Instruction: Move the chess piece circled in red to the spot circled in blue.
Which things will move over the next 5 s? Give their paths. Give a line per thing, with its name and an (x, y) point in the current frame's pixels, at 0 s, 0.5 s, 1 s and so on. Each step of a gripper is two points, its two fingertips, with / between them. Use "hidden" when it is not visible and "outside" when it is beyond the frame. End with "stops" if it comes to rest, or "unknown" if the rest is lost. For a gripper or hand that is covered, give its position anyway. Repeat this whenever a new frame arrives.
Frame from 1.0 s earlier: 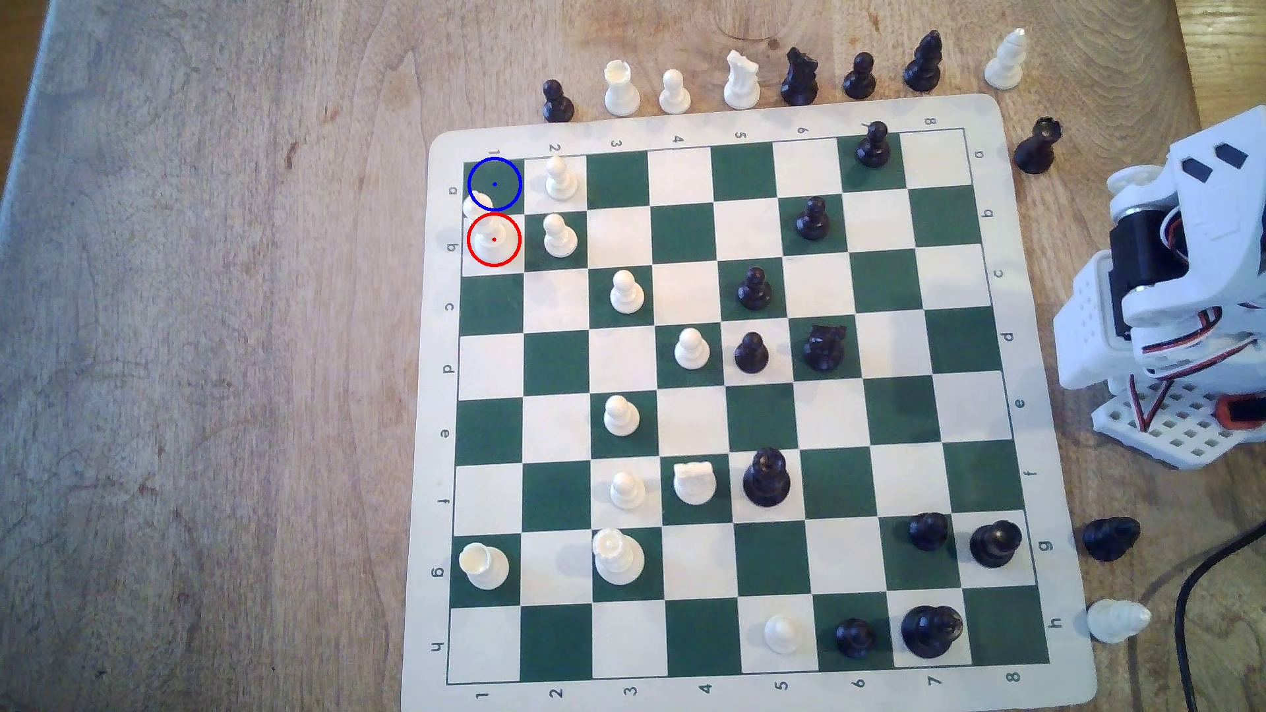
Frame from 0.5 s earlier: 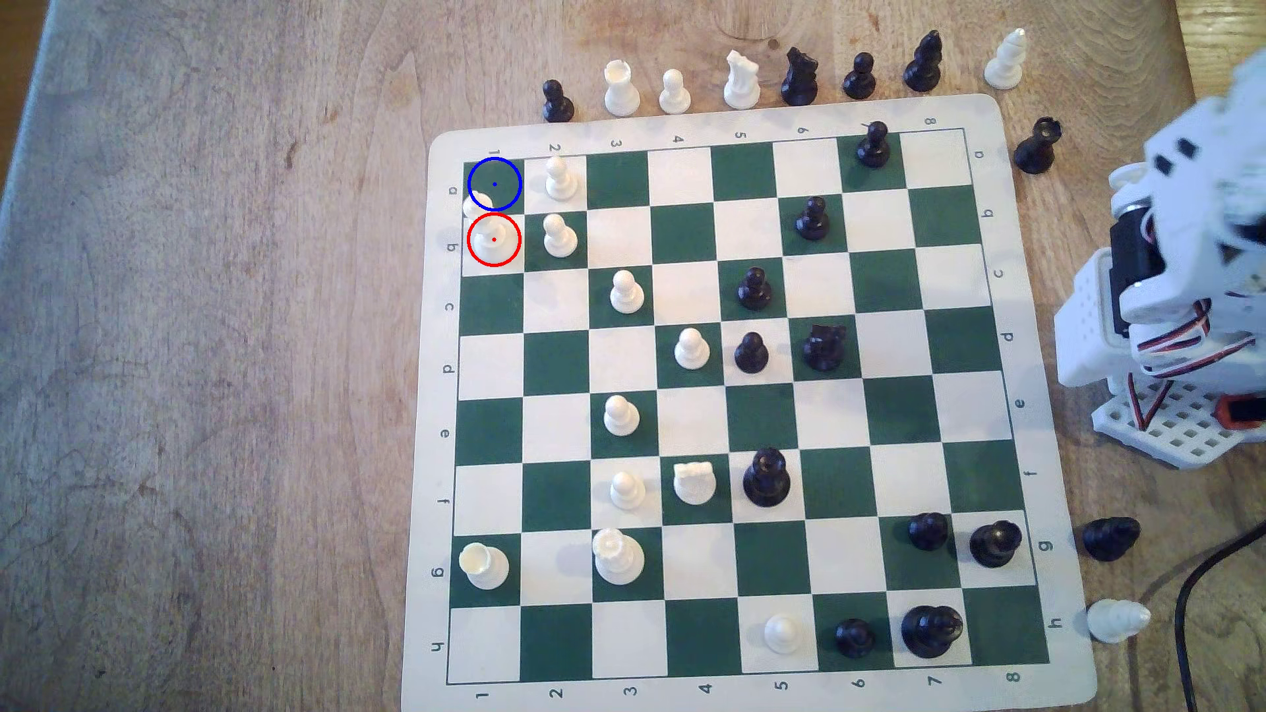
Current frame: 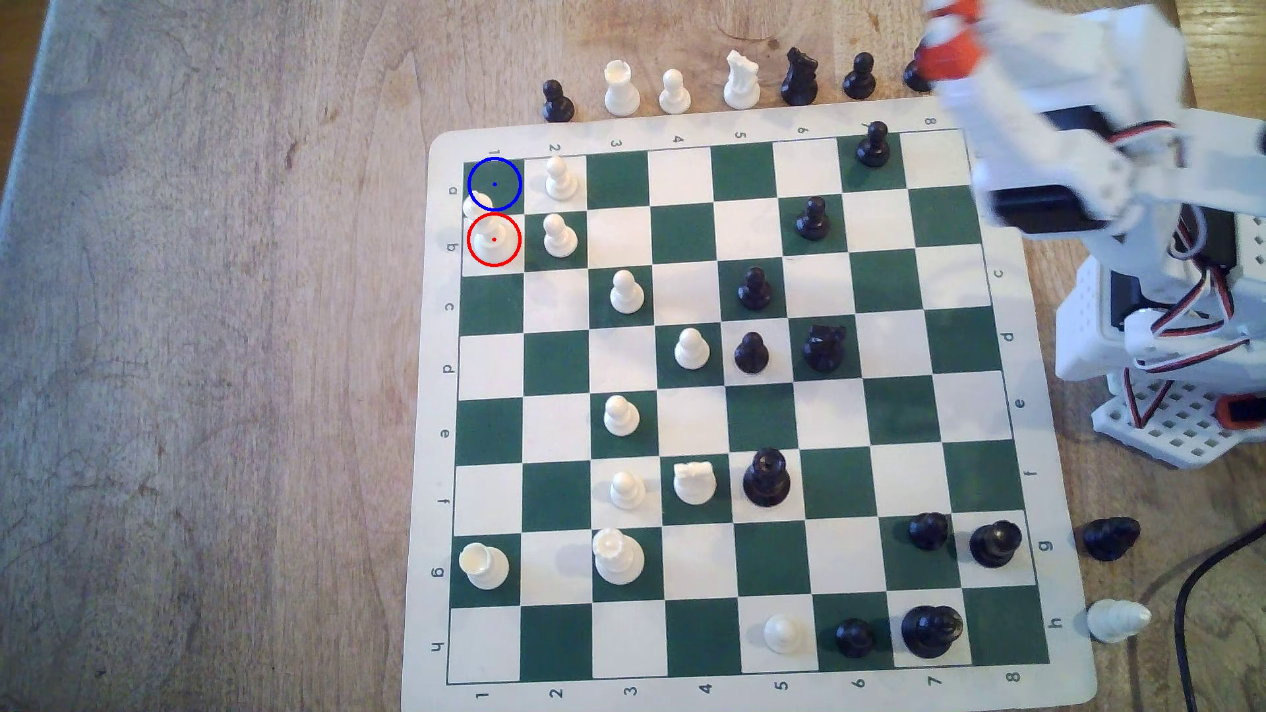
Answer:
white chess king: (489, 227) (489, 227) (489, 227) (489, 227) (489, 227) (489, 227) (489, 227) (489, 227) (489, 227) (489, 220) (479, 191)
gripper: (889, 50)/(889, 50) (694, 133)/(694, 133) (572, 170)/(572, 170) (519, 172)/(527, 145) (503, 200)/(513, 167) (499, 211)/(510, 175) (493, 224)/(504, 188) (477, 222)/(488, 189) (472, 224)/(480, 195) (472, 223)/(476, 211) (472, 223)/(476, 213)

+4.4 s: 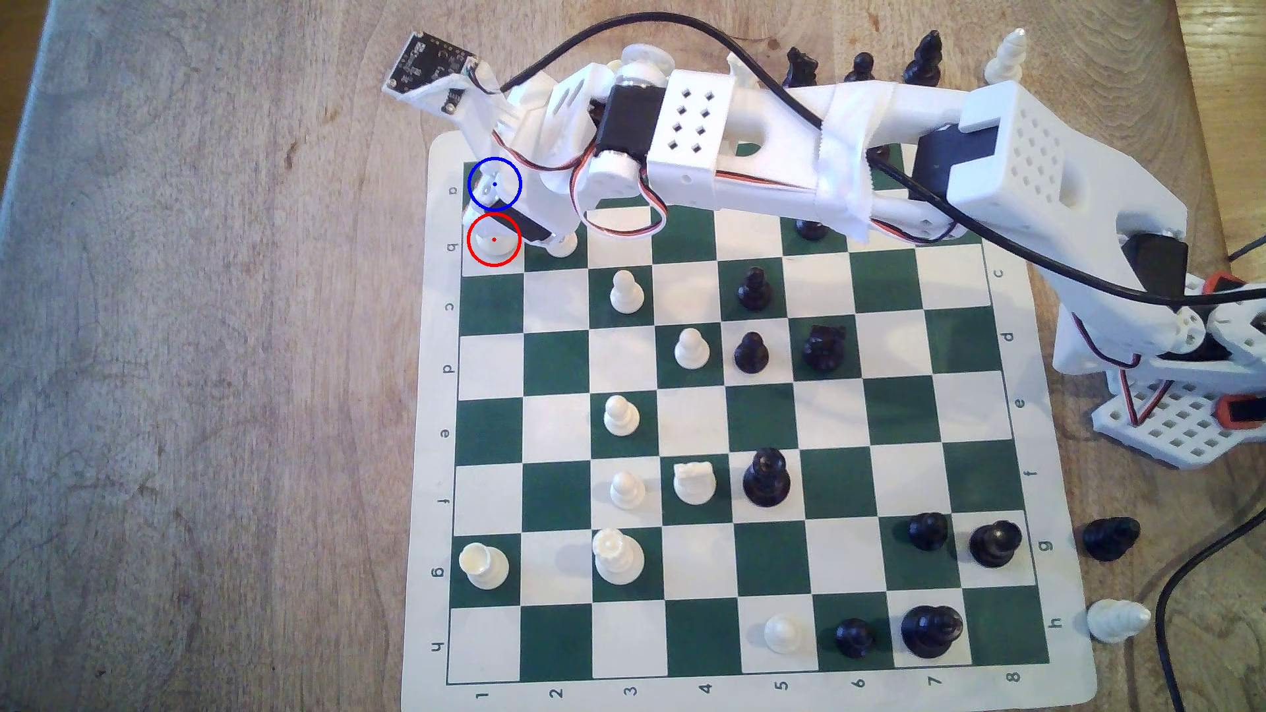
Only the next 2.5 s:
white chess king: (491, 225) (481, 197) (472, 169) (463, 140) (473, 154) (483, 168)
gripper: (472, 223)/(476, 210) (472, 223)/(476, 213) (467, 178)/(471, 168) (444, 136)/(448, 126) (461, 160)/(465, 150) (466, 166)/(470, 156)

